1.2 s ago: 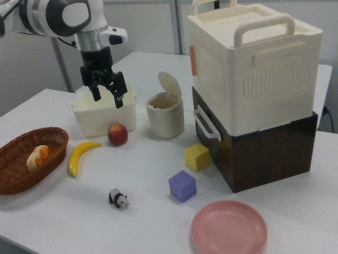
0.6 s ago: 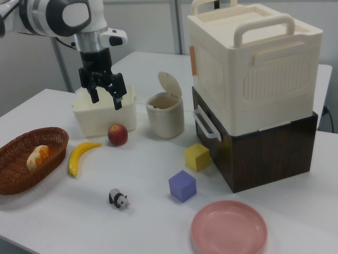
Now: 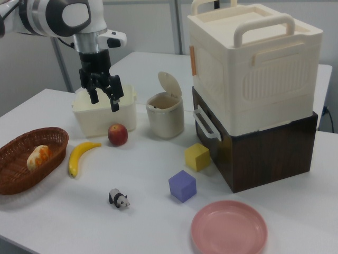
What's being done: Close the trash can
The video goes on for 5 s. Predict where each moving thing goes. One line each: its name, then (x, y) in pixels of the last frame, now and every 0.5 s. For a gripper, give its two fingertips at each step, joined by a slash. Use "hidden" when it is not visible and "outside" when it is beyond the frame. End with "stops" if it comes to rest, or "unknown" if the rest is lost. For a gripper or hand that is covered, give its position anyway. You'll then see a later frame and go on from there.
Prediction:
gripper: (116, 110)/(97, 104) (116, 106)/(109, 103) (129, 93)/(128, 92) (160, 79)/(160, 79) (165, 76)/(165, 75) (164, 62)/(163, 62) (174, 61)/(173, 60) (176, 68)/(175, 68) (177, 70)/(176, 70) (173, 72)/(172, 72) (174, 74)/(173, 74)

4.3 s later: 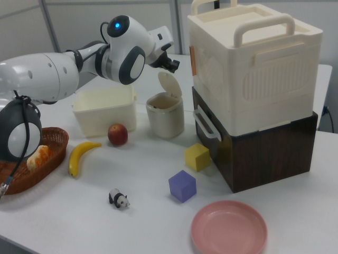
small beige lidded trash can: (166, 108) (166, 109) (166, 109) (166, 111) (165, 113) stops
gripper: (174, 71)/(173, 71) (173, 73)/(172, 72) (174, 78)/(173, 78) (169, 81)/(168, 81) (166, 84)/(165, 84) (164, 93)/(162, 93) (162, 95)/(161, 95) (160, 104)/(159, 104) (160, 106)/(158, 106) (160, 99)/(159, 99) (134, 88)/(130, 88)

